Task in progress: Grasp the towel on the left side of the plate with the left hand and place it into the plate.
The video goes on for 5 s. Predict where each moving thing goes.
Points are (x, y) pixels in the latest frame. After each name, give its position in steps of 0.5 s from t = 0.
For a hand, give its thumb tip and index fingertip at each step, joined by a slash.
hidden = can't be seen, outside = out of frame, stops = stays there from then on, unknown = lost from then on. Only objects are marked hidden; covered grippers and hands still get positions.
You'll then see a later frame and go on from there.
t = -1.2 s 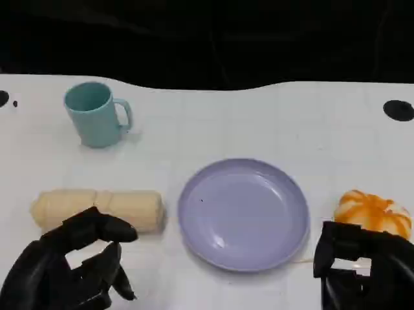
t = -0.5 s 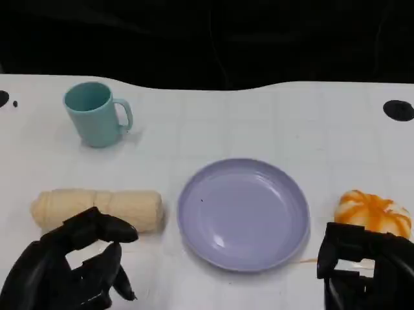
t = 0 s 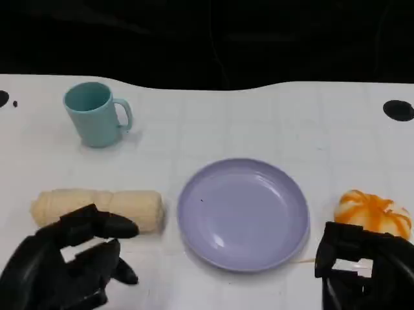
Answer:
rolled beige towel: (98, 211) (98, 211) (98, 211) (98, 210) (97, 212) (97, 207) (152, 188) (211, 189) (235, 204) (240, 209) (241, 208)
left black robot hand: (116, 241)/(137, 231) (126, 263)/(129, 191) (110, 245)/(123, 161) (102, 234)/(120, 175) (101, 232)/(120, 191) (111, 224)/(123, 184) (162, 208)/(175, 161) (214, 208)/(232, 165) (231, 217)/(256, 170) (215, 217)/(241, 163) (186, 213)/(207, 156)
right black robot hand: (326, 273)/(318, 275) (323, 271)/(314, 273) (323, 273)/(314, 274) (322, 273)/(312, 276) stops

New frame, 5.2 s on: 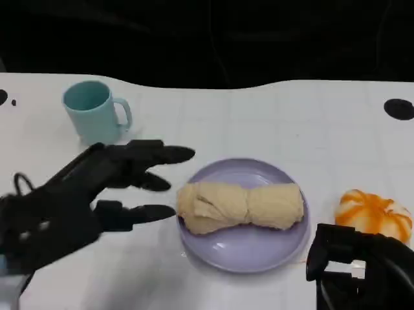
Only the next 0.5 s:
left black robot hand: (174, 211)/(193, 153) (133, 227)/(152, 212)

